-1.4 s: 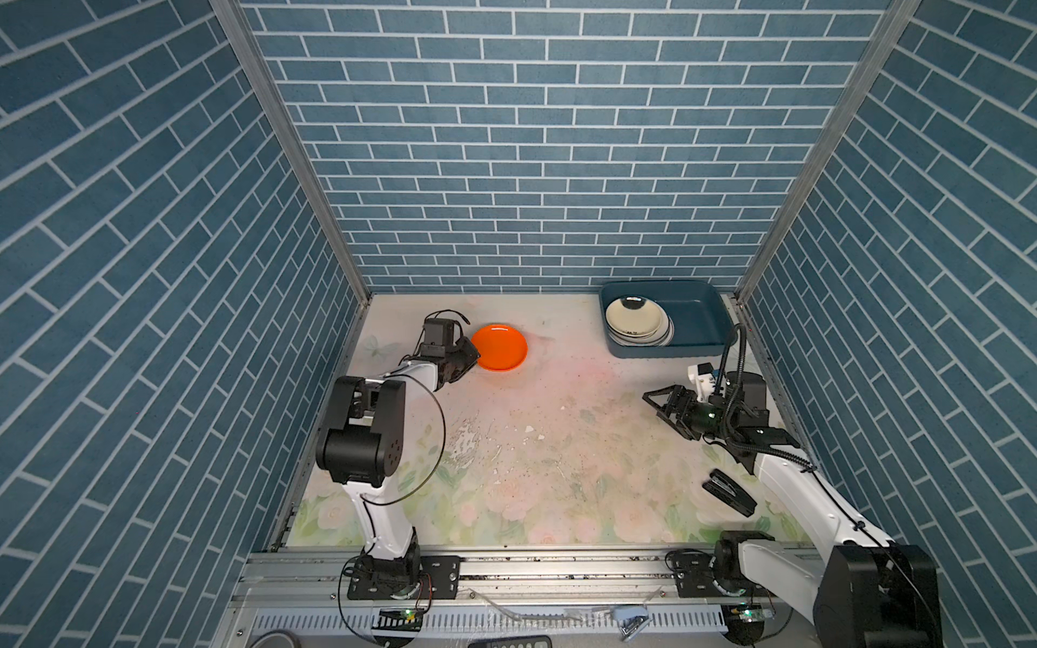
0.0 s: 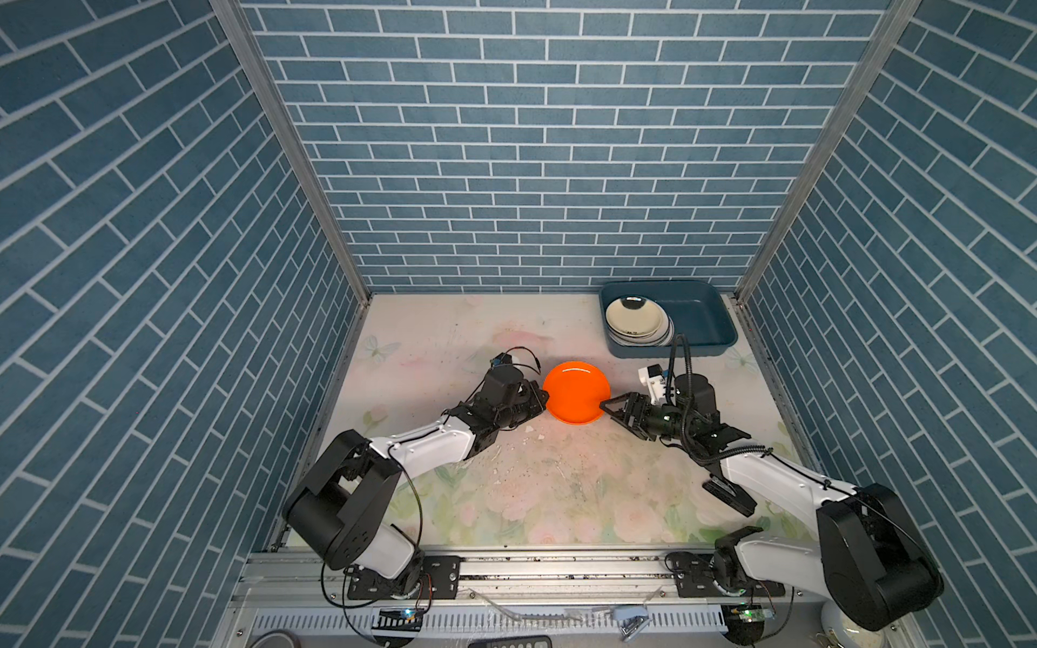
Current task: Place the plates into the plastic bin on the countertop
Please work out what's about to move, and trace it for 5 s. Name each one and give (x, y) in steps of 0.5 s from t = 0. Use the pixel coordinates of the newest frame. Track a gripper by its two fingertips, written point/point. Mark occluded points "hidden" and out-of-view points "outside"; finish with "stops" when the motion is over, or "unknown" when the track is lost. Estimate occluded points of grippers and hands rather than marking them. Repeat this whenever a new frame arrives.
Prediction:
orange plate: (577, 392) (580, 392) (580, 377) (601, 361) (632, 332) (643, 310) (638, 313) stops
robot's left gripper: (547, 395)/(548, 395) (551, 395)/(552, 395) (519, 395)/(549, 382) (489, 393)/(520, 377) (456, 406)/(488, 389) (425, 413)/(463, 397) (415, 415)/(455, 398) (421, 413)/(460, 396) (393, 399)/(434, 381) (396, 407)/(438, 402) (403, 392)/(445, 392)
robot's right gripper: (602, 404)/(610, 413) (604, 397)/(604, 398) (603, 384)/(604, 385) (621, 372)/(622, 372) (656, 338)/(656, 339) (666, 309)/(666, 310) (652, 305)/(661, 314) (640, 305)/(662, 323) (668, 322)/(699, 338) (721, 368)/(763, 386) (722, 378)/(764, 393)

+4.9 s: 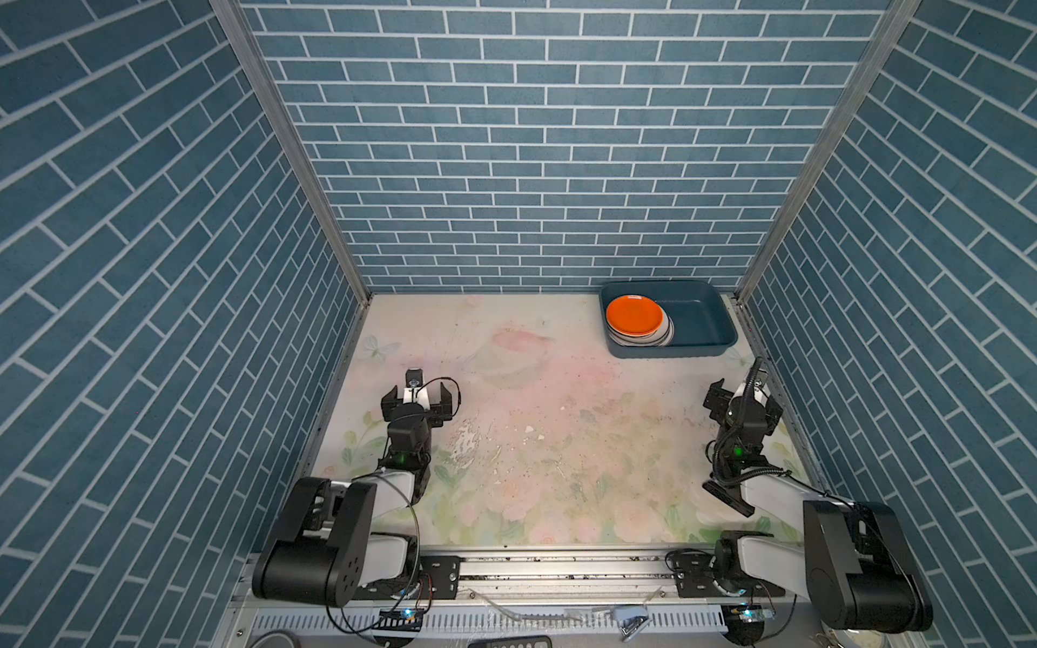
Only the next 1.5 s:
robot's right gripper: (725, 379)/(767, 395) (714, 378)/(756, 390) (700, 377)/(739, 385) (698, 378)/(737, 386)

